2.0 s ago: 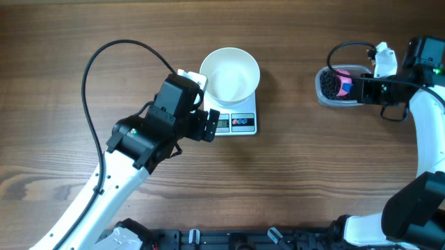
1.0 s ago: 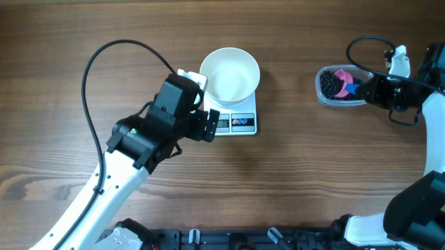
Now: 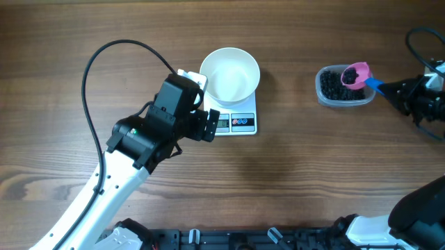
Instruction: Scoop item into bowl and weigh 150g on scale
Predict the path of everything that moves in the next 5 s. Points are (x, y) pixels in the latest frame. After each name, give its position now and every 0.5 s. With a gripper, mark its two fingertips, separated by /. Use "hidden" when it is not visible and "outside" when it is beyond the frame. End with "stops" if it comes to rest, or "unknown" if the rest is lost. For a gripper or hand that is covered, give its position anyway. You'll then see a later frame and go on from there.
pink scoop with blue handle: (361, 78) (355, 71) (326, 64) (276, 58) (246, 59) (240, 60) (239, 58) (238, 56) (251, 39) (342, 48) (363, 81)
right gripper: (378, 88)/(380, 84) (375, 83)/(377, 79) (349, 76)/(352, 72) (301, 68)/(303, 64) (267, 68)/(268, 64) (257, 69)/(259, 66) (256, 68)/(259, 66) (255, 68)/(257, 65) (267, 53)/(269, 51) (350, 62)/(353, 61) (364, 87)/(366, 86)

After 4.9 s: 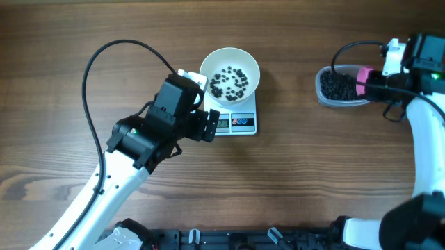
pink scoop with blue handle: (364, 81) (355, 81) (347, 83) (347, 85) (345, 85) (345, 84) (344, 83) (345, 82) (352, 81) (346, 70) (323, 63)
right gripper: (366, 87)/(369, 85) (355, 88)/(357, 86) (349, 92)/(351, 89) (349, 94)/(352, 91) (348, 96)/(351, 92) (349, 95)/(352, 91) (350, 94)/(353, 90) (352, 92)/(355, 87) (364, 92)/(366, 87) (362, 83)/(365, 79) (343, 78)/(346, 73)

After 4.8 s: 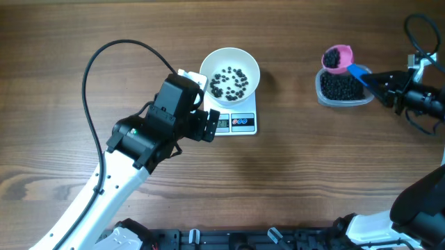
pink scoop with blue handle: (342, 62) (294, 64) (253, 67) (241, 71) (238, 59) (236, 59) (236, 59) (239, 57) (237, 54) (302, 53) (357, 56)
right gripper: (361, 78)/(364, 74) (316, 78)/(319, 73) (277, 79)/(279, 74) (259, 81)/(261, 77) (256, 72)/(258, 69) (254, 73)/(257, 70) (254, 73)/(257, 70) (256, 72)/(259, 69) (254, 70)/(257, 67) (312, 68)/(315, 66) (360, 70)/(362, 69)

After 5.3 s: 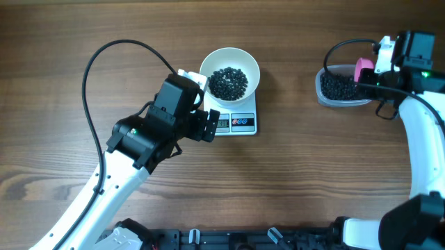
pink scoop with blue handle: (364, 72) (356, 80) (352, 82) (348, 83) (343, 85) (342, 84) (341, 83) (343, 81) (348, 79) (354, 76) (341, 58)
right gripper: (362, 81)/(365, 79) (354, 88)/(356, 86) (350, 90)/(353, 88) (349, 92)/(351, 89) (346, 95)/(349, 92) (346, 95)/(349, 91) (347, 95)/(350, 90) (350, 93)/(353, 89) (359, 91)/(362, 86) (367, 88)/(370, 84) (360, 75)/(363, 71)

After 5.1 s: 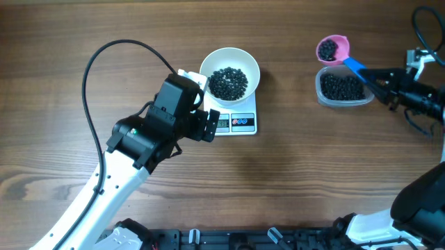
pink scoop with blue handle: (338, 54) (277, 60) (263, 60) (250, 60) (242, 59) (242, 56) (242, 54) (252, 47) (276, 31) (309, 24) (295, 22)
right gripper: (359, 73)/(362, 69) (302, 75)/(304, 71) (284, 75)/(286, 71) (266, 74)/(269, 71) (256, 74)/(258, 70) (256, 73)/(259, 70) (257, 72)/(260, 69) (266, 65)/(269, 63) (286, 52)/(289, 50) (318, 46)/(321, 43) (308, 45)/(311, 42)

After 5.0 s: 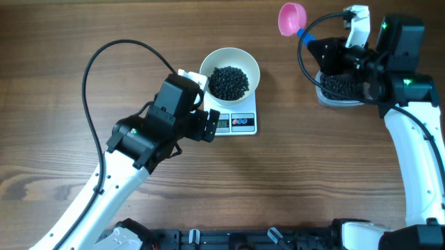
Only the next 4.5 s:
pink scoop with blue handle: (295, 22) (313, 8) (359, 25) (382, 61) (361, 74) (359, 75) (355, 79) (348, 80) (340, 81) (337, 83)
right gripper: (308, 45)/(311, 42) (321, 30)/(325, 27) (359, 45)/(363, 43) (384, 78)/(387, 76) (369, 87)/(372, 84) (366, 86)/(369, 84) (361, 89)/(364, 86) (353, 89)/(356, 86) (346, 88)/(348, 85) (344, 91)/(346, 87)

